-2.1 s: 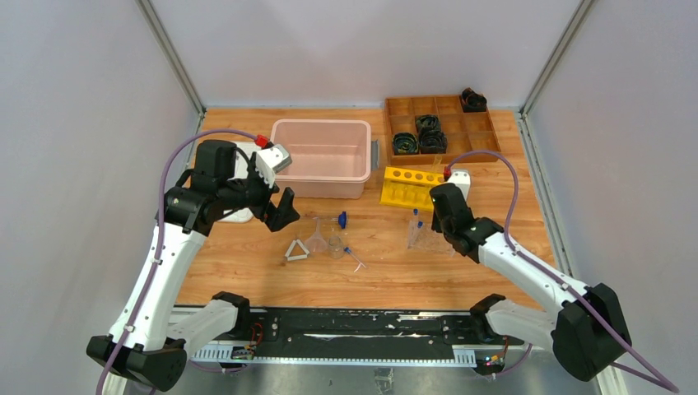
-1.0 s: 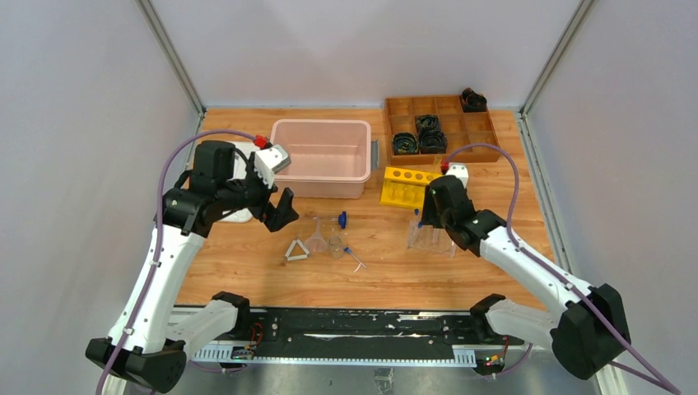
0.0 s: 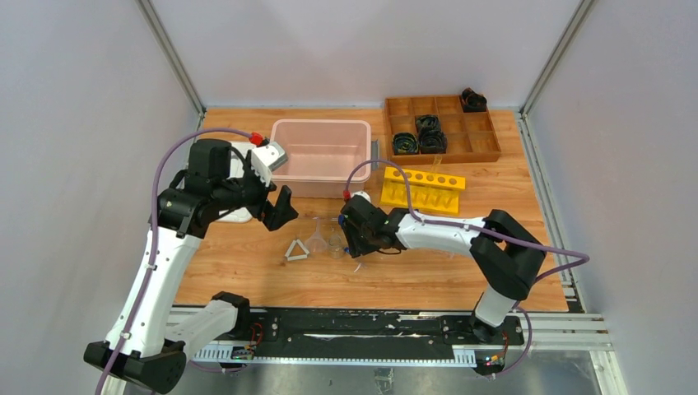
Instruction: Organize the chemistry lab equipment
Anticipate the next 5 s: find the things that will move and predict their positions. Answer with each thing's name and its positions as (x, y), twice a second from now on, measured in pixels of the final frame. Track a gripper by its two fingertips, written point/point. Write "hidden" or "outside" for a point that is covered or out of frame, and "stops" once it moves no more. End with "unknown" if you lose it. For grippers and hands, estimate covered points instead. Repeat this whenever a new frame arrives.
blue-capped test tube: (354, 258) (357, 244) (359, 230) (347, 210) (308, 184) (302, 185) (297, 184) (292, 192) (289, 193) (340, 195) (435, 231)
robot's left gripper: (277, 188)/(299, 213) (276, 185)/(298, 210) (279, 185)/(300, 211) (289, 193)/(307, 217) (300, 199)/(311, 216) (307, 205)/(308, 208) (299, 199)/(301, 202) (293, 199)/(295, 202) (290, 202)/(292, 206) (278, 189)/(296, 219) (273, 192)/(293, 218)
robot's right gripper: (351, 251)/(364, 247) (355, 248)/(362, 245) (366, 227)/(366, 227) (346, 190)/(346, 190) (310, 168)/(310, 168) (304, 171)/(304, 171) (293, 166)/(314, 162) (288, 181)/(300, 178) (289, 184)/(294, 183) (334, 187)/(337, 186) (435, 219)/(438, 219)

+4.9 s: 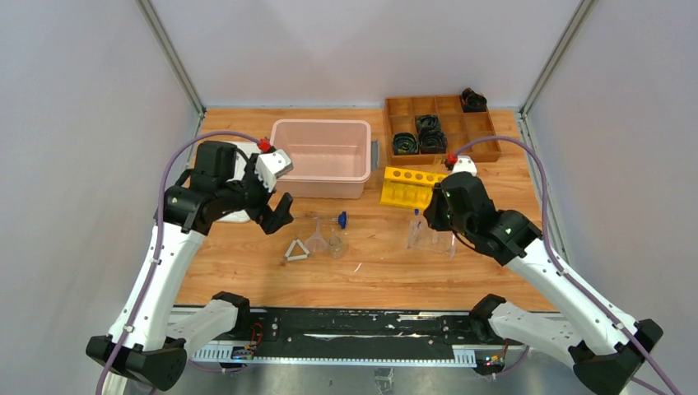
graduated cylinder with blue base: (325, 219) (325, 219) (325, 219) (325, 219) (325, 219) (325, 219) (325, 219) (325, 219) (325, 219) (321, 222) (315, 202)
robot's right gripper: (428, 212)/(431, 212) (442, 228)/(446, 228) (442, 229)/(445, 229) (446, 229)/(449, 229) (445, 231)/(449, 231) (436, 215)/(452, 216) (356, 221)/(372, 217) (336, 228)/(352, 222) (336, 222)/(348, 218) (343, 219)/(343, 219) (338, 200)/(338, 200)

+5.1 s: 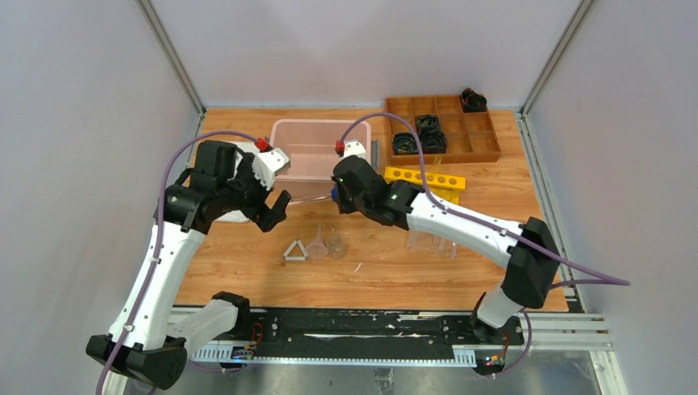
graduated cylinder with blue base: (314, 199) (325, 155) (330, 157) (332, 168) stops
small glass flask: (337, 244) (337, 244) (337, 244) (337, 244) (337, 244) (337, 245) (337, 245) (341, 245) (335, 196) hidden hidden
robot's left gripper: (263, 190)/(286, 215) (259, 189)/(282, 216) (263, 206)/(281, 236) (274, 218)/(287, 248) (271, 218)/(283, 249) (264, 213)/(278, 246) (263, 213)/(277, 245) (263, 212)/(277, 245) (264, 214)/(277, 247) (268, 218)/(280, 250) (293, 225)/(297, 253)
robot's right gripper: (339, 198)/(339, 198) (342, 152)/(342, 152) (346, 149)/(346, 149) (338, 150)/(355, 147) (325, 203)/(341, 195) (322, 241)/(334, 233) (328, 242)/(337, 236) (336, 243)/(343, 238) (330, 192)/(340, 187) (333, 156)/(343, 153) (337, 173)/(349, 168)

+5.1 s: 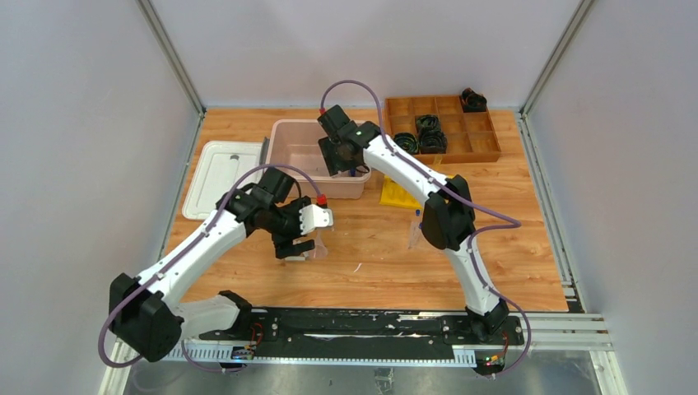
clear plastic funnel: (316, 245) (316, 245) (318, 244) (313, 216) (302, 170) (314, 169) stops
robot's left gripper: (298, 225)/(301, 254) (316, 231)/(315, 255) (319, 245)/(319, 248) (320, 215)/(320, 216) (299, 162)/(299, 162) (298, 127)/(308, 159) (272, 156)/(288, 189) (232, 178)/(258, 197) (222, 191)/(248, 206) (227, 195)/(252, 210) (230, 198)/(255, 211)
robot's right gripper: (335, 172)/(352, 166) (359, 162)/(381, 156) (395, 199)/(414, 196) (406, 202)/(426, 200) (409, 202)/(429, 200) (413, 205)/(435, 204) (352, 236)/(370, 228) (293, 246)/(306, 238) (301, 258)/(310, 251) (302, 253)/(311, 246) (301, 249)/(308, 244)

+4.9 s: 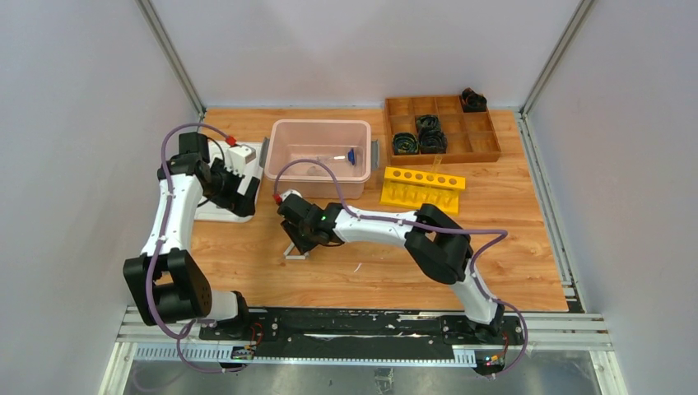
white clay triangle: (296, 251) (296, 247) (300, 159) (308, 147) (317, 161) (322, 170) (321, 169) (321, 169) (321, 169) hidden hidden
white bin lid: (224, 180) (224, 180) (224, 180) (224, 180) (224, 181) (223, 181) (220, 182) (199, 170) (221, 143) (260, 151) (265, 160)
robot's left gripper: (230, 198)/(254, 211) (219, 194)/(248, 204) (216, 190)/(245, 198) (236, 197)/(260, 200) (243, 201)/(258, 203) (246, 210)/(254, 211) (237, 219)/(238, 219) (215, 200)/(216, 200) (215, 192)/(215, 192) (236, 199)/(236, 200) (241, 203)/(241, 204)
robot's right gripper: (299, 247)/(307, 242) (306, 246)/(306, 246) (301, 154)/(301, 154) (319, 169)/(319, 169) (313, 167)/(327, 161) (323, 155)/(333, 151) (333, 165)/(341, 162) (341, 165)/(350, 161) (330, 170)/(346, 146) (291, 212)/(288, 176) (285, 201)/(280, 182)

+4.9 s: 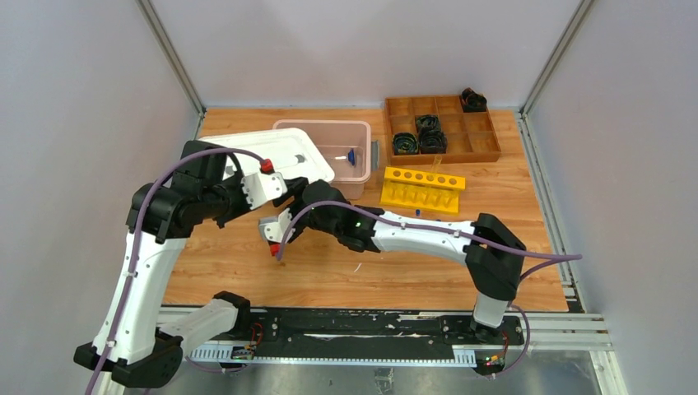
white bin lid: (265, 161) (267, 154) (280, 125) (341, 107) (324, 137) (323, 141) (332, 155) stops
robot's left gripper: (240, 203)/(240, 203) (241, 192)/(246, 206) (207, 105)/(249, 140) (211, 108)/(253, 135) (233, 123)/(268, 151) (266, 121)/(290, 145) (278, 122)/(300, 144) (281, 125)/(303, 146) (275, 106)/(297, 123) (269, 108)/(291, 124) (272, 119)/(293, 136)
robot's right gripper: (286, 204)/(280, 183) (280, 171)/(279, 167) (303, 148)/(305, 143) (354, 123)/(357, 120) (337, 137)/(339, 138) (333, 130)/(342, 135) (342, 133)/(362, 138) (361, 128)/(386, 129) (382, 161)/(416, 161) (368, 181)/(393, 185) (354, 184)/(375, 192)

